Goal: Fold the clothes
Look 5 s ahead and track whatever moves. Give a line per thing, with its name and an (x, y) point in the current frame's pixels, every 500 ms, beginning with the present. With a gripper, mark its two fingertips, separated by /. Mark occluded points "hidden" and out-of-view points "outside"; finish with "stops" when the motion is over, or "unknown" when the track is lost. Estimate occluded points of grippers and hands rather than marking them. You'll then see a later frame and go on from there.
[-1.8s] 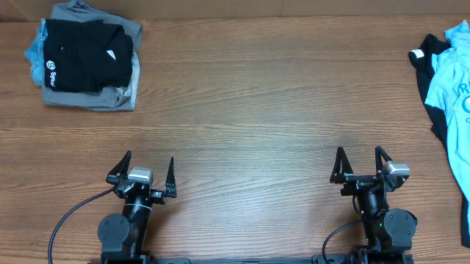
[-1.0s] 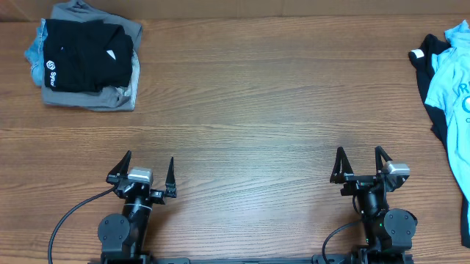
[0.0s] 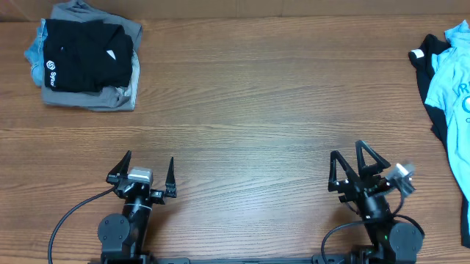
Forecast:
robot's right gripper: (335, 152)/(359, 142) (364, 121)/(396, 118) (399, 23)/(436, 42) (429, 42)/(462, 63) (426, 64)/(456, 81) (433, 84)/(458, 99) (433, 84)/(456, 98) (428, 90)/(451, 103) (436, 95)/(444, 99) (447, 88)/(447, 89) (444, 86)/(444, 86)

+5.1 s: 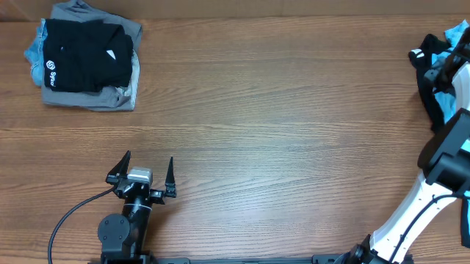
light blue printed T-shirt: (459, 104) (458, 94) (391, 119) (324, 110) (284, 104) stops
robot's left gripper: (131, 152)/(171, 158) (131, 152)/(171, 158) (131, 152)/(171, 158) (131, 152)/(171, 158) (131, 152)/(171, 158) (131, 152)/(171, 158) (135, 154)/(171, 156) (133, 142)/(170, 147) (139, 103)/(175, 101) (138, 97)/(172, 86) (157, 113)/(188, 105)
robot's right gripper: (444, 80)/(444, 80) (449, 20)/(449, 20) (286, 17)/(286, 17) (199, 78)/(229, 73) (303, 76)/(347, 84) (330, 99)/(377, 113) (304, 145)/(343, 155) (295, 141)/(333, 152) (289, 140)/(325, 152) (287, 139)/(323, 150) (288, 147)/(323, 159)

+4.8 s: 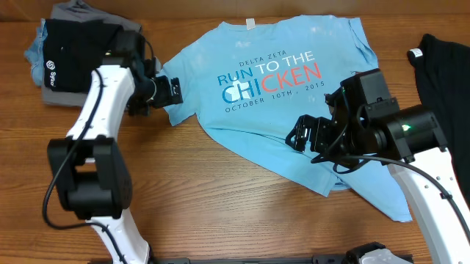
light blue printed T-shirt: (284, 104) (284, 104) (284, 104) (284, 104) (284, 104) (284, 104) (284, 104) (284, 104) (264, 120) (241, 139) (218, 162)
robot's left gripper: (151, 110)/(183, 100) (163, 115)/(183, 110) (172, 112)/(173, 112) (171, 114)/(174, 113) (172, 114)/(172, 114) (172, 114)/(172, 114) (172, 114)/(172, 114) (172, 115)/(172, 115) (168, 110)/(168, 110) (135, 90)/(135, 90) (61, 167)/(61, 167)
robot's right gripper: (288, 142)/(323, 154) (288, 159)/(323, 172) (291, 168)/(324, 187) (299, 174)/(329, 196) (314, 169)/(342, 194) (312, 179)/(339, 202) (315, 183)/(333, 199) (323, 192)/(323, 192) (331, 185)/(331, 185) (351, 153)/(351, 153) (437, 157)/(437, 157)

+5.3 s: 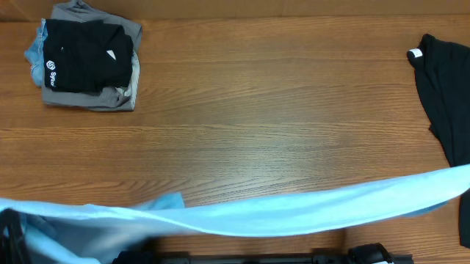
light blue printed T-shirt: (206, 219) (243, 162) (249, 143) (245, 140) stops
robot's left gripper: (11, 201)/(11, 201) (102, 31)/(102, 31) (154, 40)/(175, 32) (144, 62)/(178, 49) (102, 94)/(148, 77) (89, 155)/(136, 133) (107, 205)/(147, 182) (116, 200)/(148, 173) (123, 213)/(150, 185) (126, 219)/(151, 193) (141, 206)/(148, 199)
robot's right gripper: outside (435, 50)/(435, 50) (369, 26)/(388, 43) (374, 39)/(407, 64) (377, 68)/(414, 97) (384, 102)/(423, 133) (354, 134)/(389, 160) (336, 141)/(369, 163) (335, 140)/(368, 162) (335, 141)/(368, 162) (334, 146)/(365, 169)

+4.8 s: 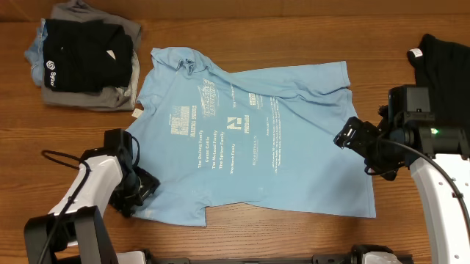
light blue printed T-shirt: (245, 140) (244, 142) (244, 142) (244, 142) (244, 142) (244, 142) (242, 144) (240, 140) (238, 125) (236, 121) (234, 120)
robot's left gripper: (135, 212)/(151, 194) (144, 205)/(146, 203) (145, 204)/(145, 204) (145, 203)/(145, 203) (145, 203)/(145, 203) (145, 204)/(145, 204) (143, 216)/(143, 216) (134, 191)/(134, 190) (134, 160)/(134, 160) (136, 144)/(137, 144) (124, 150)/(142, 132)
robot's right gripper: (335, 141)/(368, 163) (331, 157)/(361, 181) (330, 180)/(355, 208) (350, 185)/(367, 219) (342, 195)/(356, 229) (346, 211)/(346, 212) (352, 218)/(352, 218) (362, 188)/(362, 188) (359, 148)/(359, 148) (346, 137)/(347, 138) (336, 119)/(353, 146)

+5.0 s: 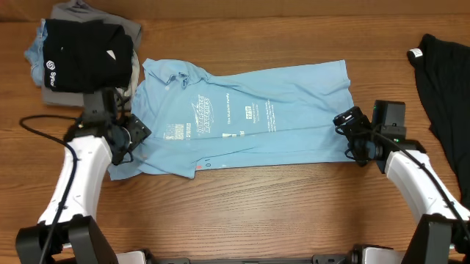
robot's left gripper: (124, 150)/(142, 132) (119, 170)/(147, 148) (127, 167)/(152, 151) (130, 161)/(152, 147) (147, 155)/(178, 144) (175, 172)/(208, 171) (171, 173)/(197, 172) (178, 171)/(191, 171) (185, 157)/(186, 157) (192, 135)/(194, 136) (177, 128)/(196, 128)
robot's right gripper: (336, 119)/(353, 146) (325, 132)/(345, 158) (318, 147)/(341, 170) (274, 156)/(300, 167) (250, 156)/(279, 165) (296, 141)/(321, 160) stops

